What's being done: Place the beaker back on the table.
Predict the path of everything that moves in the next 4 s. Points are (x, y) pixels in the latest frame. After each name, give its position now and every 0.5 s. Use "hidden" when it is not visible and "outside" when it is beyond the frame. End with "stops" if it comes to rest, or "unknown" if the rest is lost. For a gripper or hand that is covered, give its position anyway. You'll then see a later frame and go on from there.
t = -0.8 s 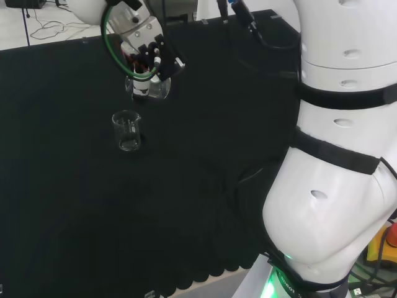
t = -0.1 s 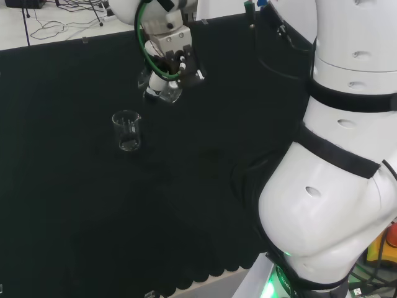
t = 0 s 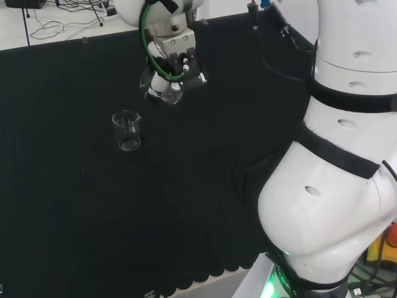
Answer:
clear glass beaker: (161, 86) (169, 88) (171, 91) (171, 100) (171, 107) (172, 110) stops
robot's hand: (157, 87) (164, 89) (164, 92) (164, 99) (164, 107) (164, 109) (165, 110) (166, 112) (166, 104)

